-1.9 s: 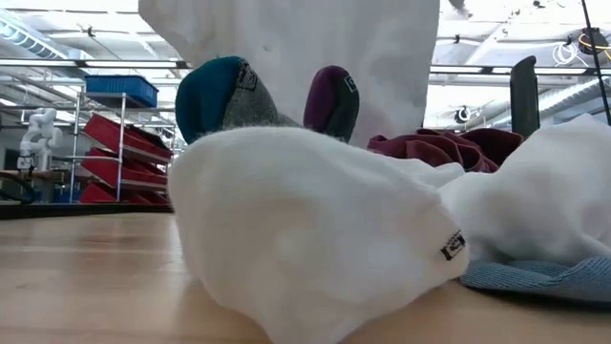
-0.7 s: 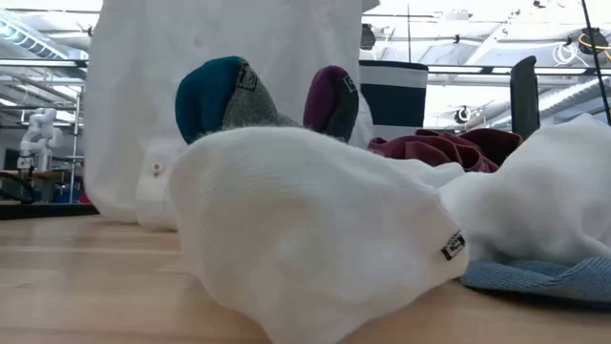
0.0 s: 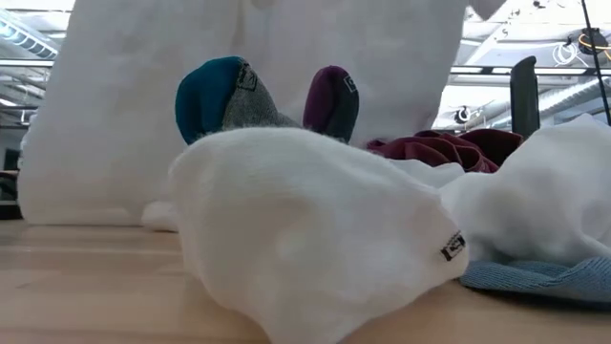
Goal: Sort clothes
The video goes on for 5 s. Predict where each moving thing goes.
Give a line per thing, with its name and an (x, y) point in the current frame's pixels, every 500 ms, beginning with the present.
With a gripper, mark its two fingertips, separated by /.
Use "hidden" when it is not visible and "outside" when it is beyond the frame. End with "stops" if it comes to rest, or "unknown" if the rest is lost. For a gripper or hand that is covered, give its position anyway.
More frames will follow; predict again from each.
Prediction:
white button-up shirt: (234, 107) (229, 110) (242, 133) (253, 149) (253, 151) (253, 152) (253, 153) (253, 153) (252, 150) (249, 145) (234, 139)
gray sock with teal toe: (239, 134) (239, 134) (219, 146) (192, 173) (188, 178) (187, 181) (187, 182) (187, 182) (187, 182) (186, 183) (182, 188)
robot's left gripper: outside outside outside (153, 87)/(153, 87) (179, 87)/(179, 87) (154, 110)/(154, 110) (151, 114)/(150, 114) (147, 108)/(141, 105) (147, 56)/(130, 38) outside (158, 4)/outside
robot's right gripper: outside outside outside (316, 71)/(316, 71) (317, 43)/(317, 43) (321, 108)/(321, 108) (392, 59)/(375, 71) (417, 97)/(386, 95) (399, 122)/(370, 117) (378, 124)/(376, 124) (283, 22)/(283, 22)

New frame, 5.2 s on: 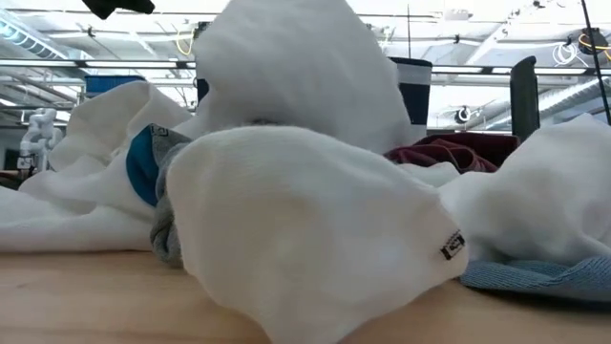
white button-up shirt: (224, 136) (205, 136) (200, 140) (199, 141) stops
gray sock with teal toe: (180, 191) (172, 202) stops
robot's left gripper: outside (149, 11)/outside (146, 12)/outside (130, 27)/(130, 6) (128, 28)/(134, 5) (145, 44)/(151, 26) (188, 17)/(184, 0) (177, 51)/(185, 31) (151, 91)/(164, 77) (141, 124)/(152, 118) (56, 128)/(77, 131)
robot's right gripper: (231, 17)/(231, 17) (136, 63)/(136, 63) (127, 92)/(129, 88) (121, 68)/(126, 60) (151, 25)/(154, 7) (289, 3)/(287, 5) outside outside outside outside outside

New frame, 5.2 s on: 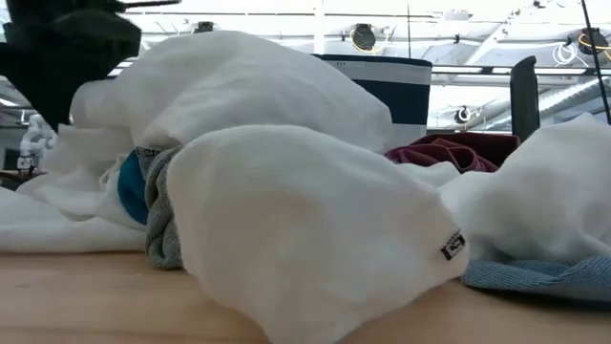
white button-up shirt: (197, 144) (196, 148) (196, 151) (195, 157) (194, 159) (192, 161) (187, 156) (183, 131) (186, 86) (214, 57) (199, 45)
gray sock with teal toe: (172, 204) (172, 204) (172, 204) (177, 208) (182, 210) (184, 211) (169, 210) (144, 208) stops
robot's left gripper: (67, 127)/(95, 123) (94, 118)/(127, 110) (84, 146)/(130, 137) (77, 214)/(130, 207) (50, 240)/(105, 240) (81, 241)/(99, 240) (93, 225)/(101, 225) (140, 120)/(145, 118) (176, 4)/outside outside outside
robot's right gripper: outside outside outside outside outside outside outside (379, 12)/(360, 15) (385, 26)/(371, 30) (396, 3)/(389, 12) outside

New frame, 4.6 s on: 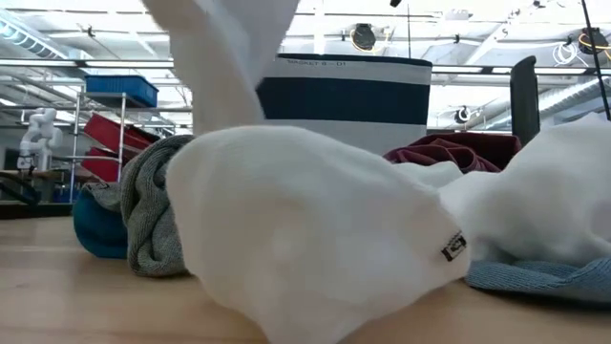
white button-up shirt: (221, 53) (194, 43) (214, 31) (278, 34) (299, 58) (272, 91) hidden hidden hidden hidden hidden
robot's left gripper: outside outside outside outside outside (281, 62)/(283, 61) (307, 102)/(308, 101) (324, 118)/(324, 116) (307, 131)/(309, 128) (311, 99)/(316, 94) (294, 24)/(299, 15)
robot's right gripper: outside/(394, 6) outside outside outside outside outside stops

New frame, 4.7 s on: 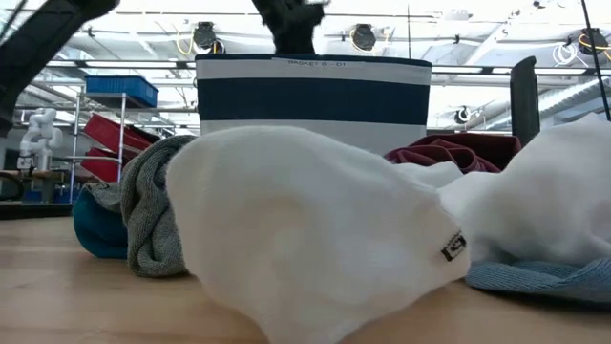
robot's left gripper: (309, 69)/(314, 63) (279, 1)/outside outside (209, 21)/(211, 7) (213, 25)/(211, 3) outside outside outside (271, 9)/outside stops
robot's right gripper: outside outside outside outside (431, 18)/(421, 39) (429, 58)/(421, 81) (462, 102)/(461, 120) (477, 140)/(495, 149) (477, 182)/(500, 192) (473, 189)/(495, 199) (484, 204)/(488, 206)

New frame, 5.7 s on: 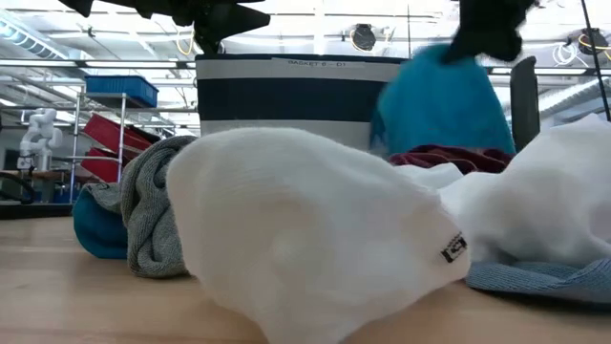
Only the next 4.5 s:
teal drawstring shorts: (442, 119) (433, 102) (422, 90) (408, 87) (396, 87) (388, 88) (386, 88) (377, 87) (327, 65) (212, 55)
robot's left gripper: (271, 9)/outside outside outside outside (315, 15)/outside (320, 22)/outside (318, 4)/outside outside outside outside
robot's right gripper: (440, 66)/(440, 67) outside outside (346, 1)/(346, 2) outside outside outside outside/(344, 28) outside outside

